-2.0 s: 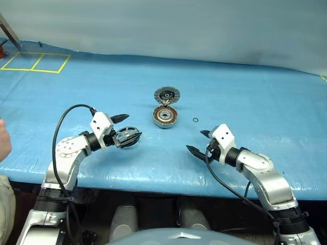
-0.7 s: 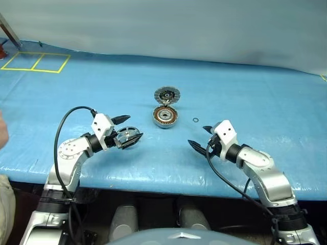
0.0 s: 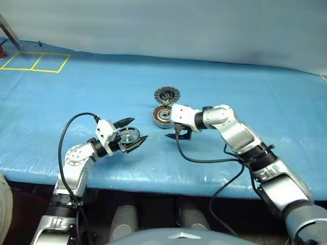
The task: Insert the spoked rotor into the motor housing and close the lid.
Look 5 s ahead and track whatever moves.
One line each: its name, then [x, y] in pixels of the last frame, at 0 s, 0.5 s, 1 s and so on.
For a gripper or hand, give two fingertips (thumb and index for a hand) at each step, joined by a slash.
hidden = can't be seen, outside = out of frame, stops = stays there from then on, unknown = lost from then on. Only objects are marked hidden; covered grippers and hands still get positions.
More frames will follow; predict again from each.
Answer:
motor housing with copper coils: [165, 117] [164, 117] [163, 118] [162, 124] [162, 131] [163, 138] [162, 139] stops
round metal motor lid: [167, 95] [166, 95] [165, 96] [165, 101] [167, 110] [169, 117] [166, 116] [163, 116] stops
left gripper: [135, 118]/[148, 136] [135, 119]/[148, 136] [134, 121]/[148, 137] [132, 123]/[146, 139] [129, 124]/[143, 140] [130, 123]/[143, 140] [131, 122]/[144, 139] [133, 121]/[146, 139] [133, 120]/[146, 137] [132, 119]/[145, 136] [130, 119]/[144, 136]
right gripper: [165, 135]/[170, 116] [165, 134]/[168, 114] [165, 133]/[166, 113] [163, 137]/[165, 118] [163, 144]/[165, 126] [167, 151]/[170, 133] [176, 147]/[184, 131] [188, 141]/[199, 129] [194, 128]/[207, 121] [186, 121]/[200, 116] [191, 120]/[195, 119]
human hand on the left: outside outside outside outside outside outside outside [1, 120]/[2, 129] [22, 89]/[39, 104] [33, 80]/[47, 94] [34, 87]/[46, 101]

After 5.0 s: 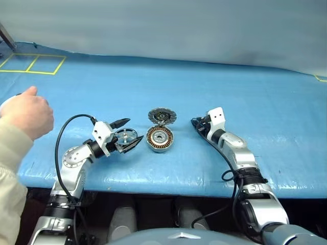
small dark washer: [194, 121] [195, 128] [170, 135] [160, 135] stops
left gripper: [130, 119]/[144, 136] [131, 121]/[144, 139] [134, 124]/[146, 142] stops
right gripper: [191, 120]/[195, 119] [193, 128]/[195, 126] [169, 137]/[171, 134] [159, 137]/[161, 134] [158, 136]/[159, 133] [158, 136]/[159, 134] [157, 137]/[159, 134] [154, 137]/[162, 129] [156, 136]/[161, 131] [157, 136]/[159, 133] [156, 135]/[157, 133]
human hand on the left: [34, 87]/[46, 101] [0, 127]/[2, 133] outside outside outside outside outside outside outside outside outside

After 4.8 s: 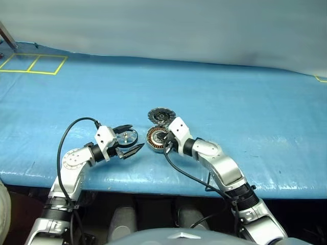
left gripper: [133, 126]/[145, 143] [131, 125]/[144, 142] [129, 126]/[141, 142] [126, 128]/[138, 141] [123, 130]/[135, 140] [122, 129]/[134, 138] [120, 130]/[132, 139] [118, 132]/[131, 141] [116, 131]/[129, 140] [116, 130]/[128, 139] [119, 131]/[127, 138]

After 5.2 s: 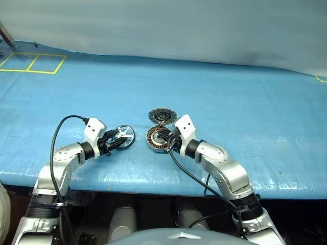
spoked rotor: [124, 137] [124, 137] [123, 136] [128, 135] [138, 131] [149, 128] [158, 131] [159, 133] [162, 137] stops
left gripper: [120, 131]/[127, 138] [120, 132]/[126, 138] [118, 132]/[124, 137] [124, 132]/[129, 136] [134, 128]/[138, 133] [145, 122]/[148, 130] [154, 125]/[157, 134] [156, 126]/[158, 135] [158, 124]/[160, 138] [150, 130]/[153, 144] [143, 137]/[147, 151]
right gripper: [158, 133]/[159, 131] [158, 133]/[159, 131] [158, 133]/[159, 131] [166, 137]/[167, 135] [167, 140]/[168, 138] [168, 142]/[169, 140] [170, 143]/[171, 141] [171, 143]/[172, 141] [172, 140]/[173, 138] [171, 135]/[173, 133] [161, 135]/[163, 133]

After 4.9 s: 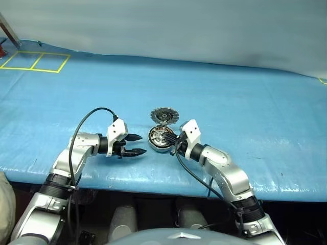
round metal motor lid: [165, 116] [162, 116] [160, 118] [161, 120] [163, 120] [161, 121] [161, 120] [162, 119] [162, 119] [162, 119] [160, 127]
left gripper: [143, 138]/[147, 151] [143, 136]/[147, 149] [141, 134]/[147, 147] [140, 133]/[146, 145] [140, 132]/[146, 143] [140, 132]/[146, 143] [140, 132]/[146, 143] [139, 131]/[145, 142] [138, 130]/[144, 141] [136, 129]/[143, 140] [132, 130]/[139, 141]
right gripper: [162, 135]/[163, 133] [159, 135]/[161, 133] [158, 136]/[159, 134] [159, 138]/[161, 136] [161, 139]/[163, 137] [158, 138]/[159, 136] [154, 142]/[156, 140] [159, 132]/[160, 130] [165, 118]/[167, 116] [167, 107]/[168, 105] [157, 122]/[158, 120]
human hand on the left: outside [1, 134]/[4, 142] [2, 137]/[8, 144] [2, 139]/[10, 146] outside outside outside outside outside outside outside

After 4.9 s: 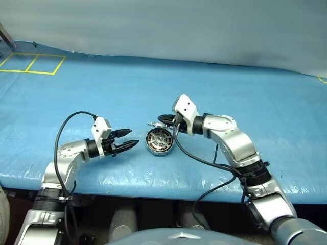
round metal motor lid: [160, 126] [158, 134] [157, 137] [158, 137] stops
left gripper: [132, 131]/[139, 141] [131, 129]/[138, 139] [130, 129]/[137, 139] [131, 129]/[138, 139] [132, 130]/[140, 140] [134, 129]/[141, 140] [136, 130]/[142, 142] [136, 130]/[143, 142] [144, 131]/[147, 137] [148, 133]/[149, 135] [149, 134]/[150, 136]
right gripper: [157, 118]/[159, 116] [154, 135]/[155, 133] [154, 136]/[155, 134] [151, 134]/[159, 126] [149, 138]/[161, 126] [152, 140]/[163, 128] stops

